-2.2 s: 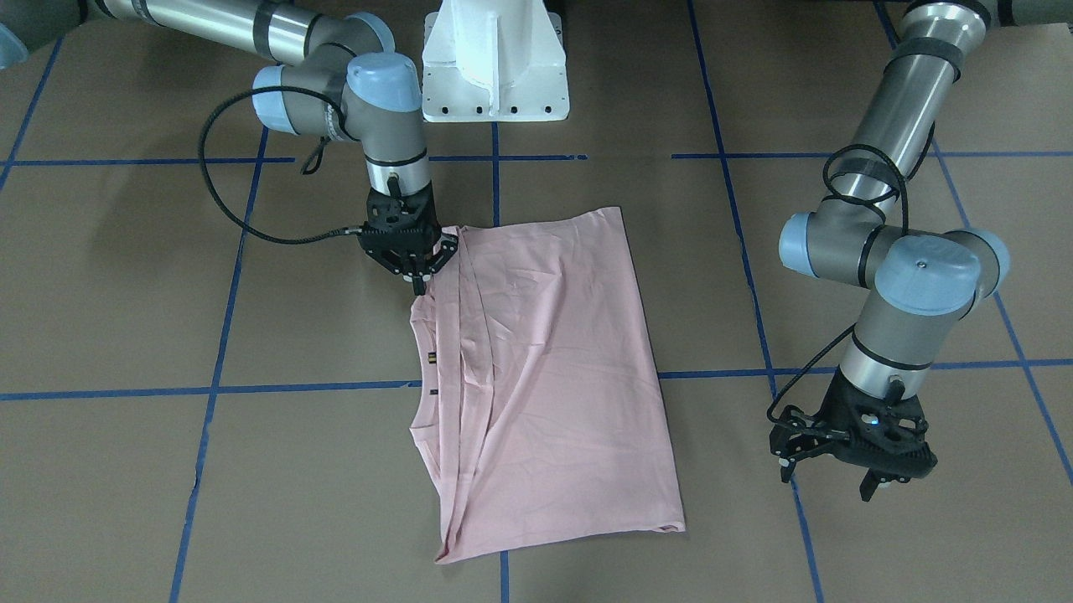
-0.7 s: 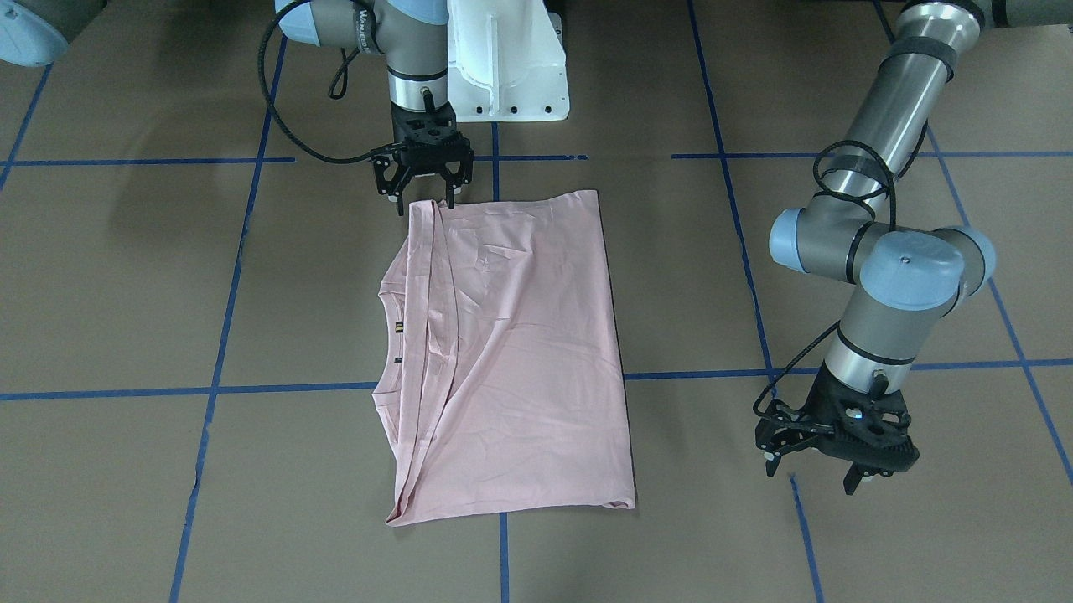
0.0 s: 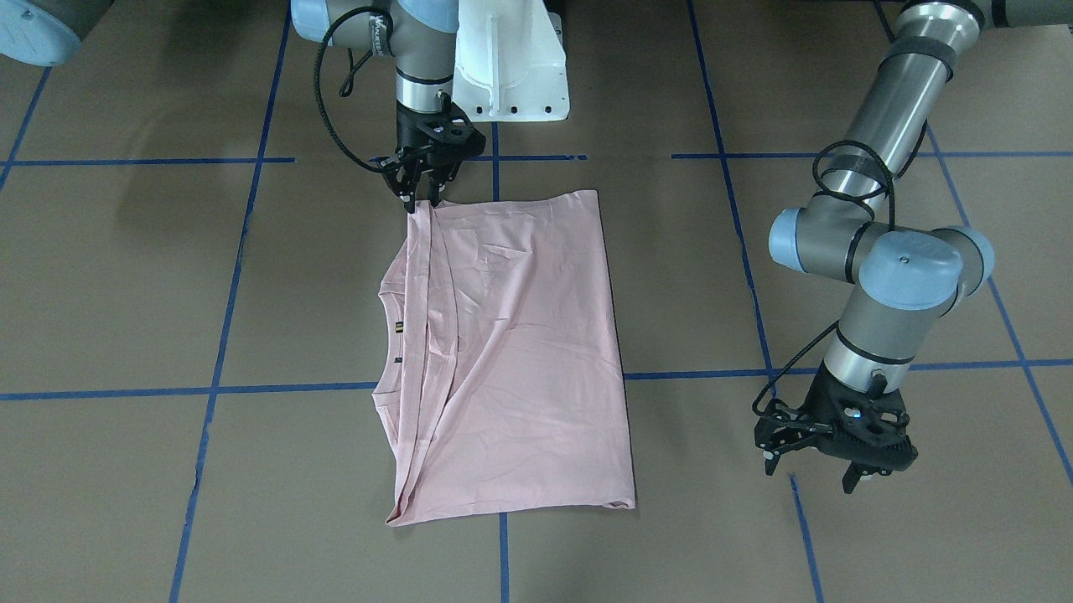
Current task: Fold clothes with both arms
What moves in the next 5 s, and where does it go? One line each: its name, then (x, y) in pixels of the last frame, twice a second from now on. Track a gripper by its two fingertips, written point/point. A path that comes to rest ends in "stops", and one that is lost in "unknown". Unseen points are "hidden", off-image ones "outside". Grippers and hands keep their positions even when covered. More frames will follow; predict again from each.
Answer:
robot's left gripper: (838, 493)/(766, 475) (838, 492)/(767, 474) (824, 481)/(754, 464) (720, 335)/(660, 323) (644, 226)/(595, 223) (609, 196)/(572, 197) (600, 194)/(571, 195) (601, 196)/(571, 197) (596, 196)/(570, 197) (587, 199)/(579, 199) (583, 199)/(583, 199)
robot's right gripper: (434, 205)/(410, 212) (450, 197)/(418, 206) (475, 201)/(425, 199) (458, 213)/(413, 207) stops

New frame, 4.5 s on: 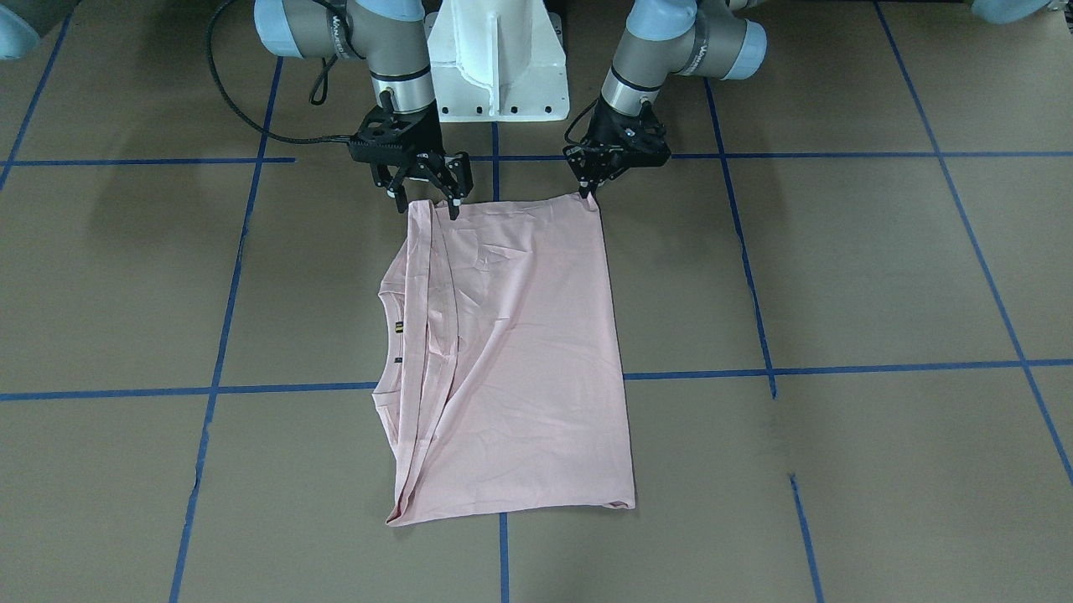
pink shirt: (510, 358) (510, 358) (510, 358) (510, 358) (510, 358) (509, 358) (509, 357) (507, 347) (499, 283) (492, 257) (486, 239)
robot's left gripper: (586, 199)/(580, 199) (583, 199)/(583, 199) (582, 197)/(581, 197) (582, 197)/(581, 197) (582, 197)/(581, 197) (581, 197)/(580, 197) (580, 196)/(579, 196) (577, 188)/(576, 188) (579, 107)/(578, 107) (588, 63)/(587, 63) (583, 146)/(582, 146)
robot's right gripper: (454, 218)/(407, 212) (455, 220)/(409, 214) (449, 231)/(409, 224) (455, 223)/(418, 215) (454, 223)/(419, 215) (448, 224)/(424, 218) (438, 225)/(433, 224) (440, 220)/(436, 219) (423, 138)/(419, 138) (405, 88)/(401, 88) (417, 153)/(413, 152)

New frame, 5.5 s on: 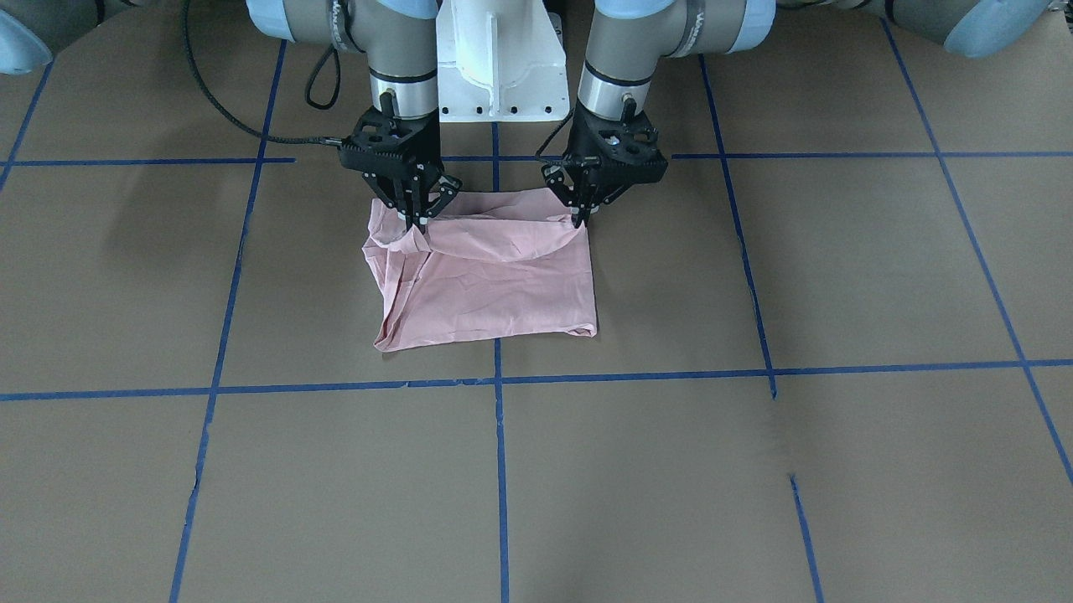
robot's left gripper: (576, 230)/(575, 230) (580, 290)/(579, 290) (590, 306)/(588, 306) (662, 354)/(618, 350) (715, 335)/(645, 322) (928, 302)/(841, 279) outside/(1042, 245) outside outside outside outside
robot's right gripper: (419, 236)/(415, 235) (422, 278)/(418, 276) (423, 299)/(417, 298) (444, 349)/(387, 343) (416, 342)/(345, 342) (212, 343)/(128, 359) outside outside outside stops

